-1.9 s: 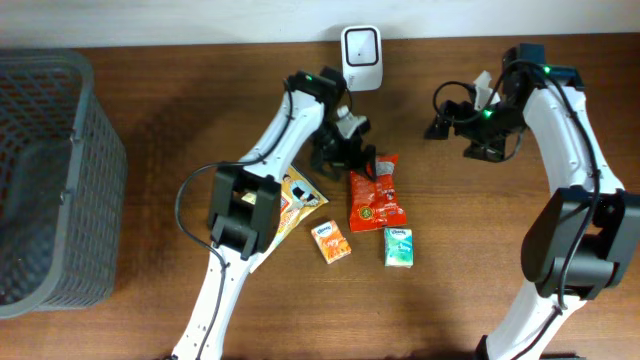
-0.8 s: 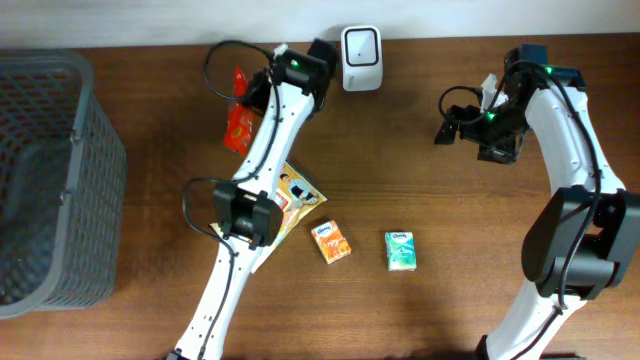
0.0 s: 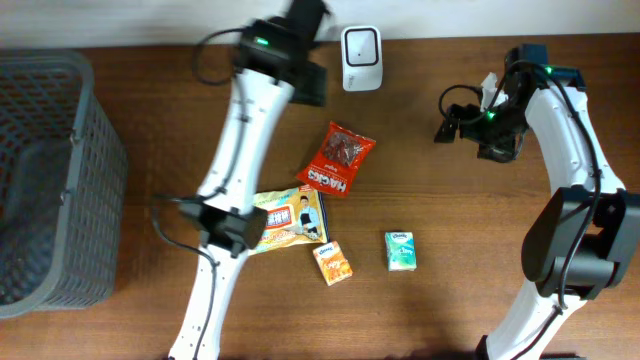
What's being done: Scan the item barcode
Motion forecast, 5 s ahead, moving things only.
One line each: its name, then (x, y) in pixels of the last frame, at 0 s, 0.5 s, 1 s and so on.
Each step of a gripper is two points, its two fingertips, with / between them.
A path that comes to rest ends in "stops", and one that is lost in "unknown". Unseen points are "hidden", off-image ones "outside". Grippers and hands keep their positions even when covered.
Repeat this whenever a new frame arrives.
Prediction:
red snack bag: (337, 159) (337, 159) (345, 153) (354, 145) (365, 136) (389, 100) (413, 65) (490, 90) (618, 179) (616, 196) (616, 196)
robot's left gripper: (260, 88)/(310, 94) (204, 118)/(251, 118) (207, 120)/(254, 118) (207, 120)/(254, 118) (207, 120)/(254, 118) (207, 120)/(254, 118) (207, 119)/(254, 118) (209, 120)/(256, 118) (209, 120)/(256, 119) (211, 96)/(262, 94) (210, 199)/(261, 196)
robot's right gripper: (437, 140)/(477, 154) (317, 134)/(349, 145) (343, 163)/(354, 167) (370, 100)/(370, 100) (355, 122)/(385, 127) (369, 122)/(370, 122) (367, 30)/(368, 30) (623, 122)/(623, 122) outside (622, 94)/outside (512, 85)/(548, 124)

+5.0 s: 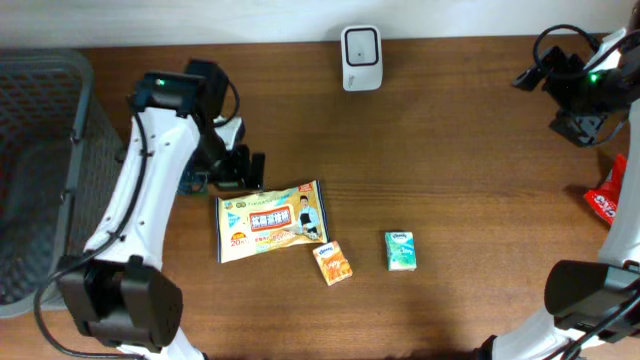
large yellow wipes pack: (272, 221) (272, 213) (276, 186) (280, 169) (243, 125) (280, 143) (318, 160) (250, 136) (237, 138) (300, 170) (338, 170)
robot's left gripper: (209, 195)/(260, 192) (209, 247)/(255, 238) (223, 191)/(264, 187) (253, 191)/(253, 191) (174, 109)/(174, 109) (197, 107)/(197, 107) (302, 148)/(302, 148) (171, 102)/(171, 102) (296, 165)/(298, 166) (253, 130)/(253, 130) (363, 164)/(363, 164)

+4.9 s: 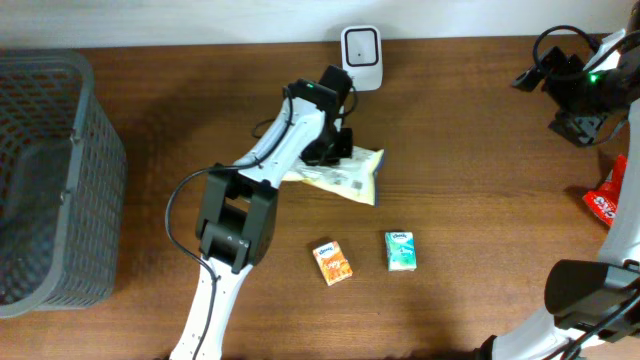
large yellow wipes pack: (332, 170) (361, 172) (359, 170) (357, 168) (289, 136) (203, 96) (264, 135) (303, 159) (302, 159) (301, 156) (325, 121)
robot's left gripper: (335, 167)/(335, 167) (392, 176)/(394, 176) (321, 151)/(324, 151) (251, 135)/(294, 129) (337, 175)/(338, 174) (225, 78)/(225, 78) (256, 136)/(256, 136) (269, 108)/(319, 115) (154, 115)/(202, 101) stops
robot's right gripper: (512, 85)/(548, 123) (512, 85)/(548, 124) (512, 85)/(548, 124) (512, 85)/(548, 124) (512, 85)/(548, 124) (512, 85)/(548, 123) (512, 85)/(548, 124) (512, 85)/(548, 124) (325, 115)/(365, 112) (290, 166)/(314, 134) (311, 125)/(311, 125)

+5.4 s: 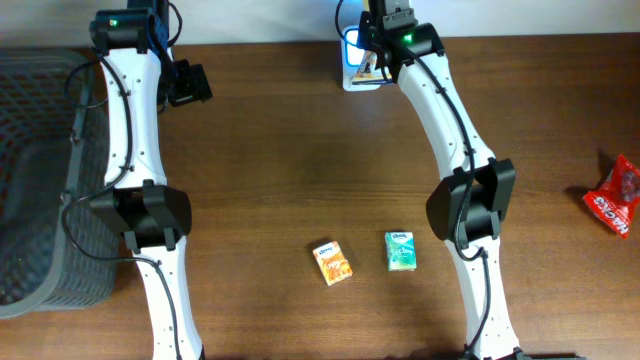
large yellow wipes pack: (370, 60) (465, 72) (597, 136) (601, 117) (602, 110) stops
teal tissue pack: (400, 251) (400, 251) (400, 251) (400, 251) (400, 251) (400, 252) (368, 182) hidden hidden hidden hidden
robot's left gripper: (154, 115)/(202, 101) (190, 113)/(235, 100) (244, 115)/(289, 112) (289, 171)/(330, 175) (231, 144)/(275, 141) (231, 143)/(276, 139) (231, 141)/(276, 139) (231, 140)/(276, 137) (231, 140)/(276, 137) (232, 134)/(277, 132) (241, 158)/(282, 154)
robot's right gripper: (381, 27)/(381, 27) (493, 37)/(493, 37) (626, 128)/outside (459, 113)/(493, 129) (398, 241)/(417, 241) (401, 249)/(419, 250) (380, 183)/(380, 183) (347, 139)/(347, 139) (348, 144)/(348, 144) (400, 41)/(401, 41) (371, 44)/(371, 43)

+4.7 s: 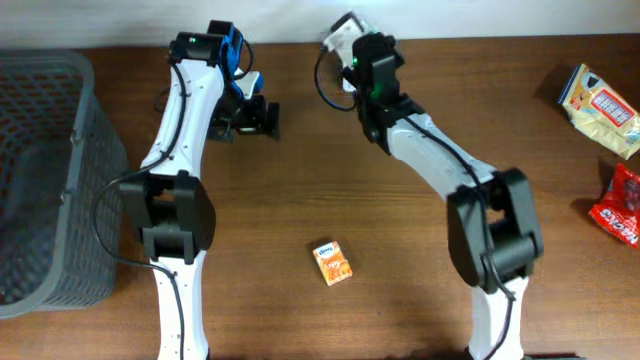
teal tissue pack: hidden (476, 28) hidden hidden (600, 162) stops
orange tissue pack: (332, 262) (332, 262) (332, 262) (332, 262) hidden (334, 264) (332, 222) (341, 180) (353, 138) (364, 107) (367, 91)
robot's left gripper: (234, 141)/(278, 139) (247, 159)/(288, 155) (276, 162)/(317, 164) (270, 159)/(313, 157) (234, 156)/(277, 147) stops
robot's right gripper: (370, 37)/(371, 37) (421, 31)/(422, 31) (572, 143)/(618, 155) (366, 207)/(403, 206) (313, 286)/(329, 271) (329, 272)/(336, 267) (321, 216)/(321, 216) (393, 188)/(408, 187) (344, 179)/(344, 179) (373, 115)/(373, 115) (390, 69)/(390, 69)

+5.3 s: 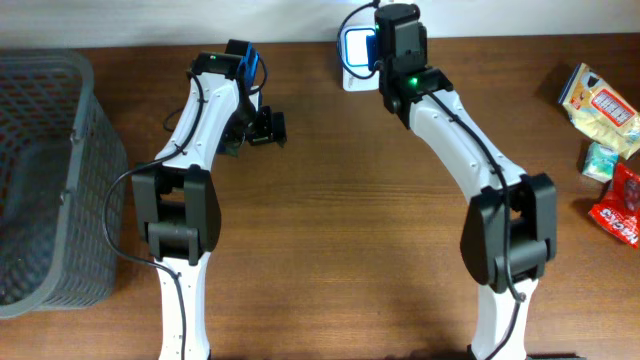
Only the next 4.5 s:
robot's left gripper: (238, 154)/(281, 146) (238, 154)/(281, 146) (239, 152)/(281, 143) (238, 154)/(281, 146) (238, 154)/(281, 146) (238, 154)/(281, 146) (238, 154)/(281, 146) (238, 154)/(281, 146) (258, 112)/(304, 117) (179, 206)/(237, 219)
robot's right gripper: (396, 30)/(397, 30) (401, 45)/(402, 44) (606, 123)/(621, 135) (592, 141)/outside (556, 266)/(626, 299) (465, 215)/(519, 215) (454, 218)/(503, 218) stops

